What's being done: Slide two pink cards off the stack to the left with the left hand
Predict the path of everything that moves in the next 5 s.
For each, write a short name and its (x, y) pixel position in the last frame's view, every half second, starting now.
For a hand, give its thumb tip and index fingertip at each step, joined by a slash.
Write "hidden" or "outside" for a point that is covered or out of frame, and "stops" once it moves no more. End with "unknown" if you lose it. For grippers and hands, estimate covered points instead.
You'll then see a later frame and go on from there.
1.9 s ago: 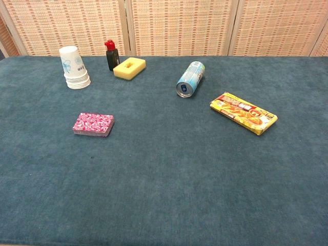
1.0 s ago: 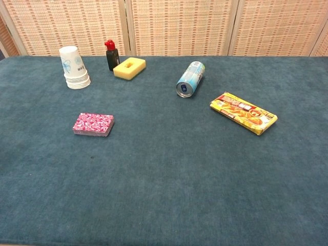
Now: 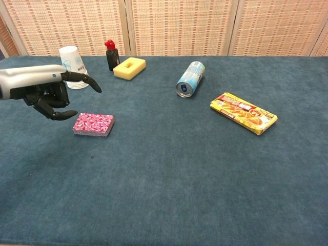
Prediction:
left robot hand: (77, 112)/(100, 92) (97, 126)/(121, 97) (106, 127)/(126, 105) (109, 127)/(126, 107) (106, 134)/(123, 105) (104, 137)/(119, 107) (103, 136)/(117, 114) (100, 133)/(113, 110) (96, 131)/(108, 111) (93, 131)/(103, 114) (91, 133)/(102, 114)

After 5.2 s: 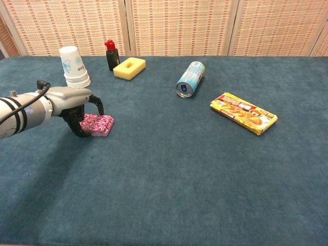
pink patterned card: (92, 122) (91, 122) (83, 120) (61, 122) (33, 130) (20, 143) (24, 140) stops
left robot hand: (90, 134)/(102, 114) (91, 133)/(101, 113) (83, 131)/(93, 111) (59, 133)/(72, 113) (31, 141)/(45, 120) (20, 153)/(33, 131) (21, 150)/(42, 112) (25, 134)/(48, 96) (56, 132)/(78, 102) (66, 129)/(84, 111) (66, 125)/(71, 118)

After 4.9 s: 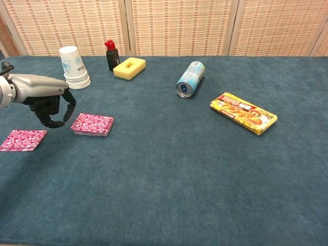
left robot hand: (64, 124)/(65, 120) (73, 126)/(90, 112) (81, 129)/(102, 107) (85, 133)/(105, 109) (88, 135)/(107, 111) (90, 135)/(108, 109) (92, 136)/(109, 111) (93, 138)/(108, 118) (94, 138)/(108, 119) (97, 138)/(109, 120) (97, 134)/(108, 116)

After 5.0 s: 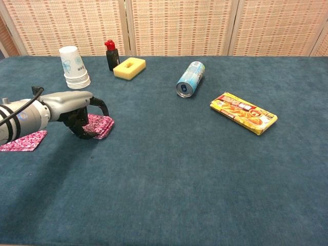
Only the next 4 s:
pink patterned card: (94, 124) (90, 123) (85, 119) (70, 111) (51, 108) (42, 109) (35, 111) (40, 109) (40, 109)
left robot hand: (97, 134)/(108, 116) (93, 135)/(104, 116) (88, 130)/(99, 112) (74, 122)/(85, 105) (56, 118)/(67, 102) (48, 118)/(59, 103) (42, 120)/(53, 105) (43, 118)/(56, 99) (32, 107)/(46, 87)

